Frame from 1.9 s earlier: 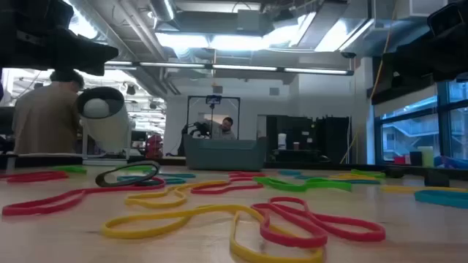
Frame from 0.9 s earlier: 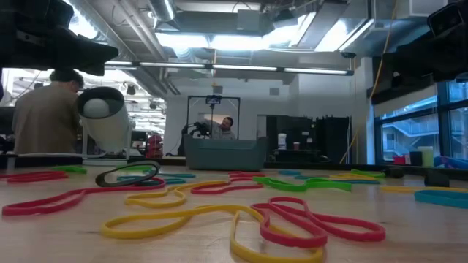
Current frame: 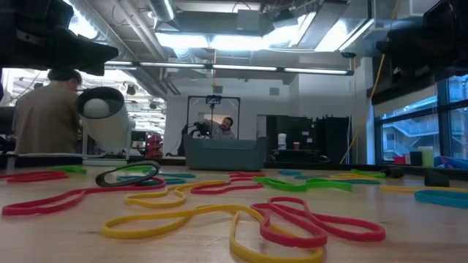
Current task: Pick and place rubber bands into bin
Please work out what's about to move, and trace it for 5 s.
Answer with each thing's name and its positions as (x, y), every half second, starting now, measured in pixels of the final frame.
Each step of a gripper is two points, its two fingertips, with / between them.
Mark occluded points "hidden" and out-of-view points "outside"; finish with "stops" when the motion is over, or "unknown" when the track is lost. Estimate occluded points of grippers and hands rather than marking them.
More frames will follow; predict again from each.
black rubber band: (393, 172) (393, 172) (393, 172) (393, 172) (393, 172) (393, 172) (393, 172) (393, 172) (389, 171) (304, 95) (222, 109)
robot's right gripper: (387, 34)/(377, 44) (390, 16)/(379, 28) (357, 6)/(353, 17) outside (311, 66)/(319, 70) (358, 132)/(367, 133) (394, 175)/(406, 175) (385, 177)/(396, 178) (388, 170)/(389, 170) (306, 92)/(306, 92) (225, 108)/(225, 108)

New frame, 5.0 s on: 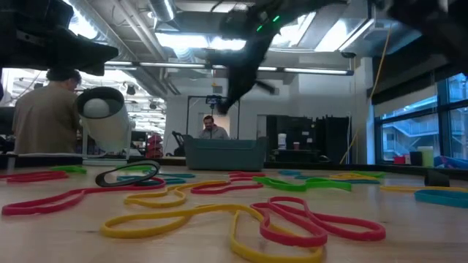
black rubber band: (222, 109) (234, 145) hidden hidden hidden hidden hidden hidden hidden hidden hidden
green rubber band: (135, 168) (135, 168) (135, 168) (135, 168) (135, 168) (135, 168) (135, 168) (135, 168) (135, 168) (135, 168) (146, 153)
robot's left gripper: (117, 53)/(117, 53) (117, 53)/(117, 53) (117, 53)/(117, 53) (117, 53)/(117, 53) (117, 53)/(117, 53) (119, 54)/(119, 54) (146, 64)/(146, 64) (145, 116)/(149, 114) (127, 156)/(134, 157) (120, 171)/(125, 172) (135, 151)/(135, 151)
robot's right gripper: (225, 108)/(225, 108) (231, 152)/(234, 153) (223, 138)/(234, 140) (254, 82)/(256, 82) (257, 55)/(257, 55) (273, 77)/(273, 77) (342, 88)/(342, 88) (358, 105)/(358, 105) stops

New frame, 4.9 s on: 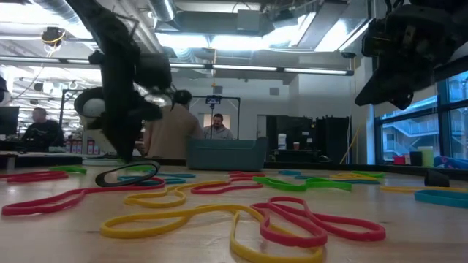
green rubber band: (136, 166) (188, 100) (212, 124) (231, 142) hidden hidden hidden hidden hidden hidden hidden
robot's left gripper: (128, 160)/(128, 160) (187, 88)/(187, 88) (228, 106)/(228, 106) (222, 141)/(224, 141) (217, 135)/(223, 134) (225, 80)/(225, 80) (193, 71)/(193, 70) (162, 79)/(162, 79) (147, 76)/(147, 76) (144, 74)/(144, 74) (143, 74)/(143, 74)
robot's right gripper: (357, 103)/(357, 103) (356, 102)/(356, 102) (355, 100)/(355, 101) (354, 100)/(354, 101) (354, 100)/(354, 101) (354, 100)/(354, 101) (353, 99)/(353, 100) (336, 89)/(336, 89) (314, 110)/(315, 110) (303, 144)/(312, 144) (290, 160)/(300, 160)

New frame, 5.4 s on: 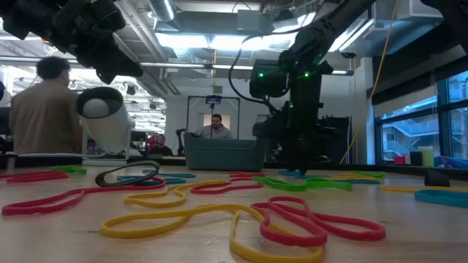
blue rubber band: (290, 172) (304, 173) (284, 117) (259, 97) (236, 127) (241, 144) hidden hidden hidden hidden hidden
robot's left gripper: (142, 74)/(142, 74) (143, 74)/(143, 74) (146, 76)/(146, 76) (150, 75)/(150, 75) (150, 75)/(150, 75) (150, 75)/(150, 75) (149, 76)/(149, 76) (146, 80)/(146, 80) (158, 71)/(158, 71) (181, 94)/(182, 94) (191, 145)/(192, 145)
robot's right gripper: (292, 178)/(302, 177) (311, 169)/(311, 169) (310, 110)/(311, 111) (257, 78)/(257, 78) (239, 133)/(239, 133) (242, 140)/(245, 140) (243, 140)/(249, 141) (245, 119)/(249, 121) (271, 82)/(271, 82) (328, 79)/(328, 80) (354, 89)/(354, 89)

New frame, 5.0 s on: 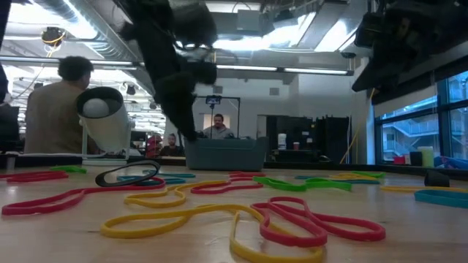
blue rubber band: (175, 175) (175, 175) (174, 156) (199, 113) hidden hidden hidden hidden hidden hidden hidden
robot's left gripper: (191, 145)/(192, 145) (159, 177)/(156, 178) (155, 164)/(155, 164) (200, 98)/(200, 98) (222, 105)/(222, 105) (212, 152)/(212, 152) (210, 147)/(213, 148) (211, 102)/(215, 101) (175, 102)/(175, 102) (137, 124)/(137, 124) (125, 124)/(125, 123)
robot's right gripper: (354, 89)/(354, 89) (355, 88)/(355, 89) (355, 88)/(355, 89) (355, 89)/(355, 89) (348, 96)/(348, 96) (338, 99)/(338, 100) (337, 100)/(337, 101) (336, 99)/(337, 100) (337, 98)/(337, 98) (331, 81)/(331, 81) (301, 102)/(301, 103)

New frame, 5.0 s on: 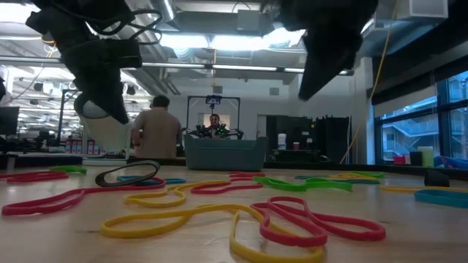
green rubber band: (281, 183) (281, 183) (281, 183) (294, 154) (300, 96) (261, 98) (230, 132) hidden hidden hidden hidden
robot's left gripper: (125, 124)/(125, 123) (117, 131)/(117, 131) (116, 130)/(116, 130) (116, 130)/(116, 130) (118, 130)/(118, 130) (138, 124)/(138, 124) (139, 124)/(139, 124) (140, 125)/(140, 124) (131, 124)/(130, 123) (118, 129)/(118, 129) (122, 134)/(122, 134)
robot's right gripper: (301, 102)/(301, 103) (278, 159)/(283, 159) (280, 179)/(285, 179) (291, 181)/(291, 181) (309, 77)/(309, 77) (248, 86)/(248, 86) (229, 144)/(229, 144) (231, 146)/(235, 146) (227, 120)/(231, 122) (232, 144)/(232, 144) (234, 149)/(235, 149)

